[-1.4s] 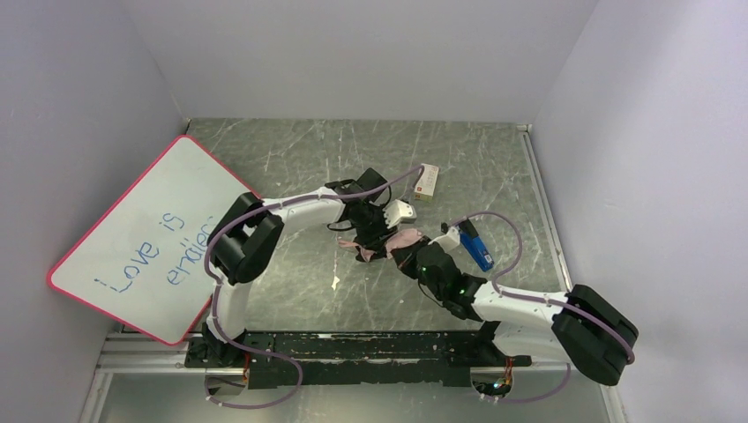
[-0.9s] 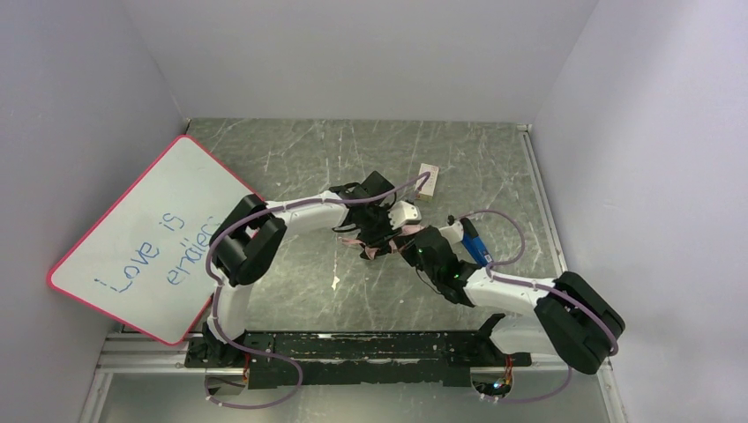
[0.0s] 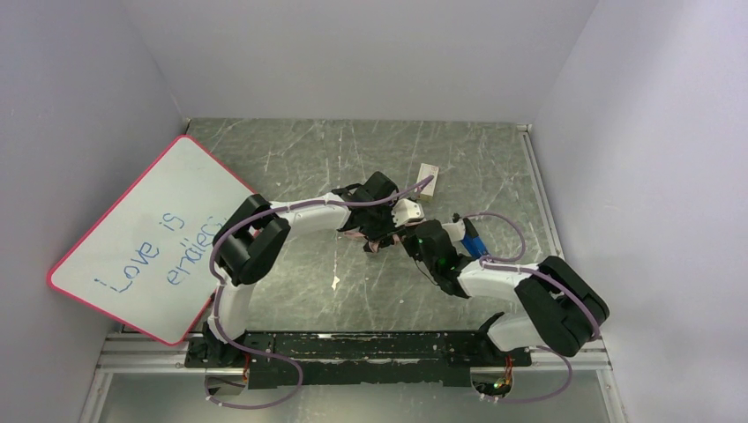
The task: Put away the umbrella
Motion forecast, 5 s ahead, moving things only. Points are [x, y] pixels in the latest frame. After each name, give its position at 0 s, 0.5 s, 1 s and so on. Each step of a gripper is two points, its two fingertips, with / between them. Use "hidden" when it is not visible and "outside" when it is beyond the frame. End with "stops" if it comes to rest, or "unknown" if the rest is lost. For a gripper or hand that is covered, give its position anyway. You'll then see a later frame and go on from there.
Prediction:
robot's left gripper: [381, 234]/[383, 243] [381, 233]/[383, 242] [381, 230]/[383, 239] [383, 230]/[384, 239] [384, 231]/[385, 240] [384, 232]/[385, 241] [384, 231]/[385, 240] [384, 231]/[385, 240] [384, 230]/[385, 239] [381, 233]/[384, 259] [364, 230]/[372, 253]
robot's right gripper: [397, 227]/[398, 229] [396, 226]/[396, 227] [396, 223]/[396, 224] [399, 219]/[400, 221] [398, 215]/[399, 217] [396, 210]/[397, 212] [420, 220]/[421, 221] [406, 227]/[411, 229] [403, 223]/[411, 224] [422, 220]/[430, 221] [430, 227]/[438, 230]

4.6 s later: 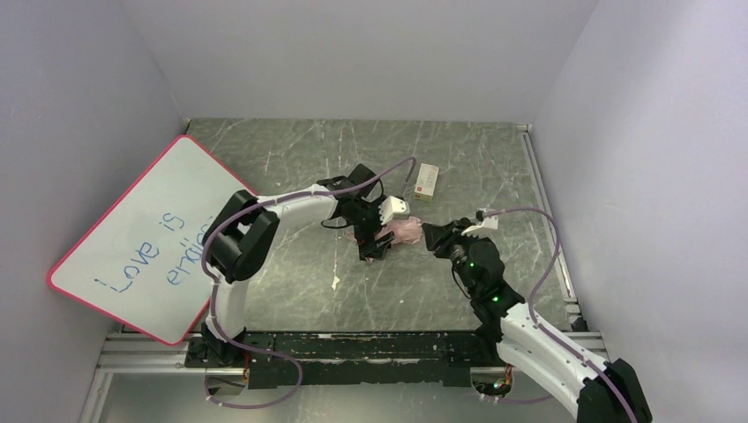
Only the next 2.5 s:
robot's left gripper: [378, 234]/[382, 259] [360, 219]/[371, 241] [343, 201]/[364, 217] [348, 220]/[370, 238] [339, 234]/[362, 252] [318, 192]/[349, 207]
robot's right gripper: [425, 223]/[433, 224] [432, 230]/[439, 233] [424, 248]/[429, 251] [406, 250]/[410, 252] [396, 231]/[400, 233] [417, 211]/[446, 218]

